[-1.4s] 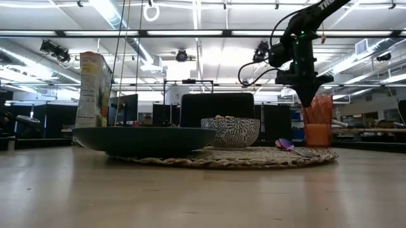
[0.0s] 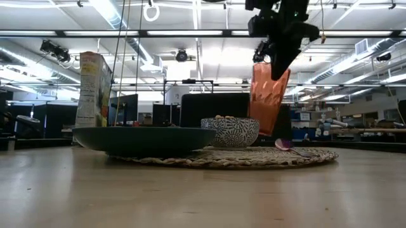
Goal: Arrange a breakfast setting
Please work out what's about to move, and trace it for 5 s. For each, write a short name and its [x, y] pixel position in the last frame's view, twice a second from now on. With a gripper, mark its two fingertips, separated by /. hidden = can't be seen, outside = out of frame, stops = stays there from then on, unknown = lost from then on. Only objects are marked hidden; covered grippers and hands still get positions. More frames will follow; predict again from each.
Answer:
orange faceted glass: [268, 99] [265, 104] [263, 110] [261, 113] stops
robot's left gripper: outside outside outside outside outside outside outside outside outside outside [71, 42]/[63, 11]
robot's right gripper: [275, 81]/[274, 81] [267, 95]/[267, 95] [268, 91]/[264, 92] [263, 67]/[257, 69] [247, 60]/[240, 65] [248, 110]/[242, 110] [241, 124]/[238, 124] [235, 123]/[235, 123] [237, 122]/[235, 122] [254, 82]/[250, 85] [355, 5]/[344, 18]

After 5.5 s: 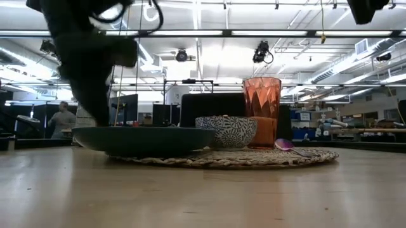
dark green plate: [145, 141] [136, 141] [128, 141] stops
robot's left gripper: [107, 122]/[110, 116] [89, 136]/[88, 134] [99, 101]/[98, 93] [151, 84]/[160, 73] [162, 76]/[171, 62] [162, 77]/[172, 62] [162, 77]/[172, 62] [161, 77]/[172, 62] [159, 57]/[167, 37] outside outside
robot's right gripper: [381, 11]/[368, 24] [362, 31]/[350, 40] [311, 32]/[308, 38] outside outside outside outside outside outside outside [186, 26]/[186, 26]

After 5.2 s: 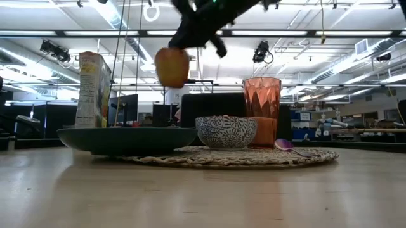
red-yellow apple: [172, 67] [173, 77] [170, 103] [172, 118] [178, 128] stops
robot's left gripper: outside outside outside outside outside outside outside outside [124, 26]/[123, 23] [112, 21]/[110, 17] [104, 38]/[102, 35]
robot's right gripper: [171, 45]/[171, 45] [171, 60]/[171, 60] [169, 86]/[170, 86] [173, 105]/[173, 105] [176, 111]/[177, 111] [172, 110]/[178, 111] [176, 64]/[181, 66] [195, 9]/[195, 9] [258, 0]/[257, 3] [305, 18]/[303, 20] [325, 13]/[323, 15]

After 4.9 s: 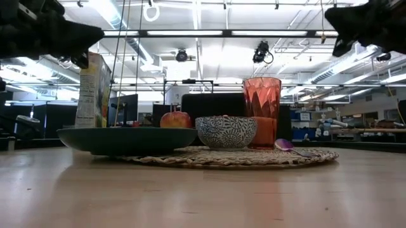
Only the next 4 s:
robot's left gripper: [105, 36]/[103, 33] [105, 50]/[103, 47] [105, 57]/[103, 55] stops
robot's right gripper: [322, 15]/[320, 17] [316, 40]/[315, 42] [315, 58]/[314, 60] stops

